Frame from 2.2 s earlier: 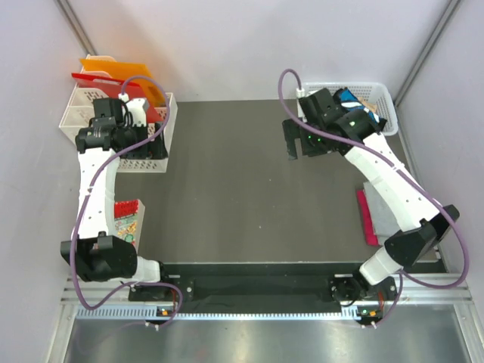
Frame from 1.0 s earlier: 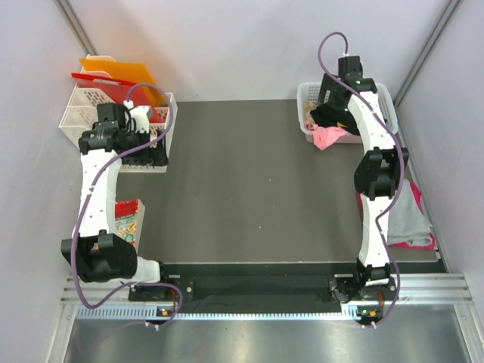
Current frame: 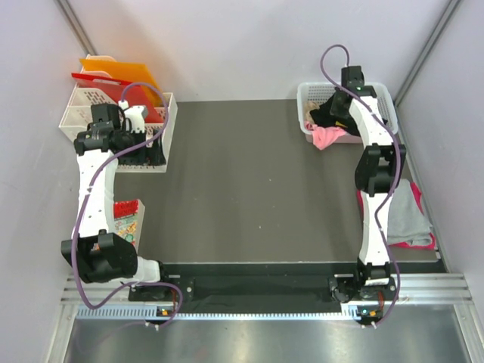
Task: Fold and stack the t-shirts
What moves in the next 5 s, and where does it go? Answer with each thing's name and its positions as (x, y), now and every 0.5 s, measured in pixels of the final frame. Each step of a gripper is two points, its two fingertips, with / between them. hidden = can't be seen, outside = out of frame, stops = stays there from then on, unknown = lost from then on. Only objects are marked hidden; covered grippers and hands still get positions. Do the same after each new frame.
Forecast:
black t-shirt with daisy print: (349, 114) (325, 98) (223, 169) (232, 197) (247, 203) (247, 203) (247, 203) (248, 203) (248, 203) (236, 198) (219, 192)
white laundry basket: (347, 113) (346, 113) (346, 113) (346, 113) (347, 113) (354, 111) (362, 108) stops
robot's left gripper: (139, 161)/(165, 162) (143, 164)/(168, 164) (146, 166)/(171, 166) (147, 166)/(171, 166) (161, 178)/(182, 182) (172, 198)/(192, 204) (178, 201)/(196, 210) (193, 211)/(210, 219) (204, 223)/(207, 224) (190, 188)/(190, 188) (184, 175)/(184, 175)
robot's right gripper: (334, 116)/(335, 116) (305, 70)/(306, 70) (245, 125)/(245, 124) (258, 169)/(273, 159) (305, 135)/(328, 137) (281, 131)/(301, 134) (297, 124)/(315, 130) (262, 157)/(283, 155) (280, 168)/(301, 167) (280, 166)/(300, 165) (270, 177)/(292, 174)

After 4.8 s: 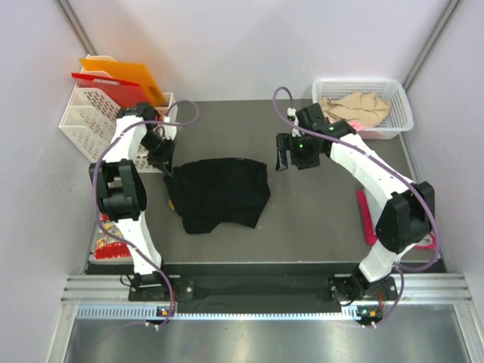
black t-shirt with daisy print: (219, 192) (221, 192) (221, 192) (284, 179) (269, 190) (197, 211) (250, 236) (252, 233) (255, 231) (255, 230) (252, 218)
robot's left gripper: (173, 175)/(173, 175) (188, 176)/(188, 176) (182, 173)/(182, 173) (151, 122)/(151, 122) (173, 159)/(173, 159) (172, 166)/(172, 166) (186, 173)/(186, 173) (187, 191)/(197, 199) (183, 208)/(194, 218) (187, 218)/(196, 225) (195, 208)/(196, 208)
robot's right gripper: (277, 170)/(297, 168) (260, 178)/(280, 175) (263, 170)/(263, 170) (286, 125)/(286, 125) (266, 175)/(267, 175) (228, 164)/(228, 164) (282, 195)/(283, 195) (301, 181)/(302, 181) (302, 178)/(302, 178) (301, 177)/(302, 177) (305, 173)/(305, 173)

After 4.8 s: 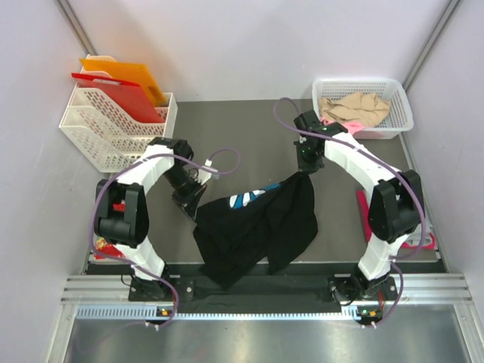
black t-shirt with daisy print: (256, 229) (243, 194) (232, 192) (227, 209) (223, 205) (220, 195) stops
robot's left gripper: (194, 220)/(194, 220) (182, 160)/(182, 160) (151, 152)/(151, 152) (129, 151)/(129, 151) (162, 170)/(163, 170) (149, 143)/(163, 149) (157, 160)/(179, 174) (168, 193)/(187, 202) (173, 200)/(186, 203) (175, 207)/(182, 209) (176, 206)/(180, 207)
robot's right gripper: (304, 174)/(305, 174) (302, 164)/(302, 164) (295, 178)/(295, 177) (303, 202)/(304, 202) (294, 189)/(295, 189) (289, 165)/(306, 166) (253, 193)/(269, 188) (241, 182)/(256, 177) (230, 172)/(244, 171) (225, 168)/(235, 169) (232, 172)/(232, 172)

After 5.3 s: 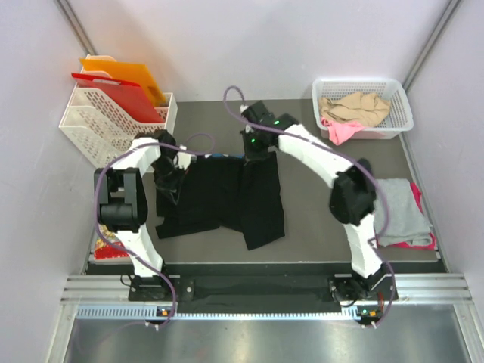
black t-shirt with daisy print: (220, 197) (228, 197) (243, 199) stops
robot's left gripper: (177, 203)/(177, 203) (173, 195)/(173, 195) (180, 196)/(180, 196) (177, 196)/(183, 198) (177, 213)/(190, 218) (176, 217)/(190, 222) (187, 215)/(187, 215) (188, 187)/(188, 187) (185, 178)/(185, 178) (184, 181)/(184, 181) (183, 184)/(183, 184)
robot's right gripper: (245, 164)/(246, 164) (295, 194)/(295, 194) (327, 162)/(327, 162) (311, 148)/(330, 145) (301, 194)/(319, 191) (304, 197)/(322, 195) (306, 194)/(323, 191) (312, 198)/(329, 196) (319, 199)/(335, 198) (319, 199)/(331, 199) (319, 199)/(321, 199)

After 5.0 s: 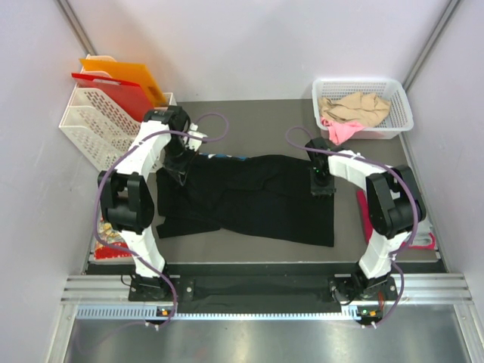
black t-shirt with daisy print: (245, 198) (245, 196) (245, 188) (247, 184) (251, 207) (244, 208) (245, 189) (247, 208) (250, 227) (261, 226) (256, 217)
robot's left gripper: (183, 184)/(183, 184) (178, 166)/(178, 166) (148, 122)/(148, 122) (95, 120)/(95, 120) (49, 145)/(49, 145) (109, 127)/(109, 127) (105, 107)/(105, 107) (46, 150)/(46, 150) (100, 126)/(100, 126) (162, 163)/(162, 163) (169, 145)/(169, 145)
robot's right gripper: (319, 199)/(321, 199) (321, 186)/(322, 186) (330, 142)/(331, 142) (372, 154)/(373, 154) (418, 171)/(419, 171) (379, 153)/(380, 153) (373, 148)/(374, 148) (438, 173)/(438, 173) (370, 168)/(371, 168) (345, 151)/(346, 151) (340, 150)/(340, 150)

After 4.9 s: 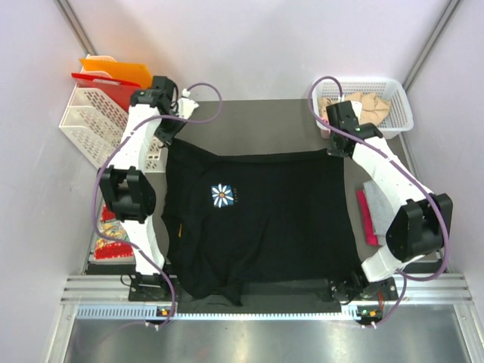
black t-shirt with daisy print: (256, 219) (256, 214) (255, 213) (254, 217) (255, 226) (256, 233) stops
robot's left gripper: (167, 145)/(167, 145) (174, 129)/(174, 129) (173, 130)/(173, 130) (178, 140)/(178, 140) (180, 177)/(180, 177) (174, 198)/(174, 198) (171, 199)/(174, 201) (179, 200)/(181, 201) (186, 201)/(187, 202) (171, 206)/(171, 206) (175, 188)/(175, 188)
robot's right gripper: (339, 151)/(340, 151) (339, 153)/(339, 153) (335, 150)/(335, 150) (338, 158)/(339, 158) (344, 175)/(345, 175) (346, 197)/(348, 197) (332, 182)/(343, 183) (322, 183)/(329, 183) stops

